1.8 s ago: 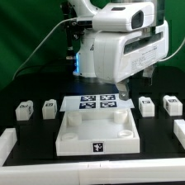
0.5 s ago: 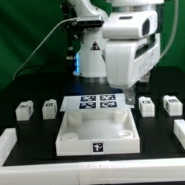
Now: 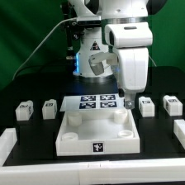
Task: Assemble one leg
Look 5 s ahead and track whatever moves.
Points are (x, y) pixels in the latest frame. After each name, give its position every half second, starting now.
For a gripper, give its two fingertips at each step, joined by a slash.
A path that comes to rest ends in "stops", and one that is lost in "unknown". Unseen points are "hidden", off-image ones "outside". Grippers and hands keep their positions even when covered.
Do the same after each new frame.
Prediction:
white square tabletop: (98, 132) (98, 132) (98, 132) (98, 132) (97, 133) (97, 135) (99, 137) (111, 142) (126, 145) (139, 144) (144, 144)
gripper: (129, 107)/(122, 97) (120, 109)/(115, 100) (109, 120)/(106, 110) (96, 124)/(96, 114) (96, 122)/(96, 117) (96, 120)/(96, 119) (96, 120)/(96, 119) (106, 128)/(106, 127) (127, 128)/(126, 127) (136, 128)/(136, 127) (136, 129)/(135, 126)

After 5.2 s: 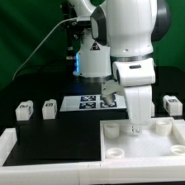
gripper: (136, 130)/(135, 125) (137, 134)/(133, 122) (137, 134)/(133, 122) (140, 126)/(139, 114) (160, 114)/(176, 105) (158, 113)/(181, 105) (170, 106)/outside (168, 106)/outside (168, 108)/outside (166, 109)/outside (163, 110)/outside

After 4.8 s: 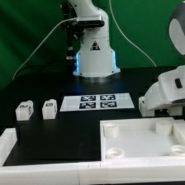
white table leg with tags: (173, 106) (173, 106) (173, 106) (174, 101) (174, 98) (163, 66) (156, 64) (154, 61) (154, 61) (159, 77) (168, 101)
gripper: (166, 110)/outside (165, 110)/(183, 107) (170, 109)/(180, 108) (169, 109)/(180, 108) (173, 97)/(183, 95) (159, 63)/(171, 61) (159, 65)/(171, 63) (143, 49)/(157, 47) (148, 51)/(162, 50) (145, 76)/(160, 75) (159, 92)/(174, 89)

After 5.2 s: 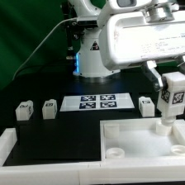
white table leg with tags: (172, 97) (173, 97) (167, 114) (180, 115) (182, 111) (182, 121) (182, 126) (179, 131) (178, 131) (175, 129) (175, 129)
gripper: (164, 89)/(179, 87) (166, 87)/(182, 84) (160, 104)/(174, 102) (175, 105)/outside (177, 100)/outside (176, 112)/outside (176, 117)/outside (173, 122)/outside (174, 126)/outside (166, 128)/outside (165, 129)/outside

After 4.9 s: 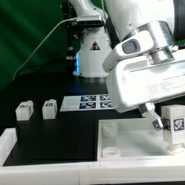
white table leg with tags: (175, 129) (175, 129) (176, 129) (177, 129) (178, 129) (178, 129) (178, 129) (177, 129) (177, 128) (178, 129) (178, 131)
gripper: (165, 129)/outside (165, 129)/outside (168, 117)/outside (174, 108)/outside (168, 109)/outside (158, 118)/outside (163, 125)/outside (168, 123)/outside (170, 122)/(183, 115) (171, 125)/outside (169, 130)/outside

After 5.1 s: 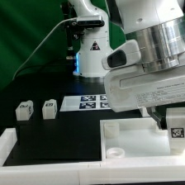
white table leg with tags: (178, 132) (174, 132) (173, 131) (175, 131) (178, 131) (180, 131) (180, 131) (179, 131) (178, 130) (181, 131) (180, 132)
gripper: (168, 129)/outside (166, 127)/(182, 128) (166, 124)/(172, 127) (183, 123)/outside (183, 122)/outside (163, 121)/outside (161, 123)/outside (171, 124)/outside (177, 122)/outside outside (166, 121)/outside

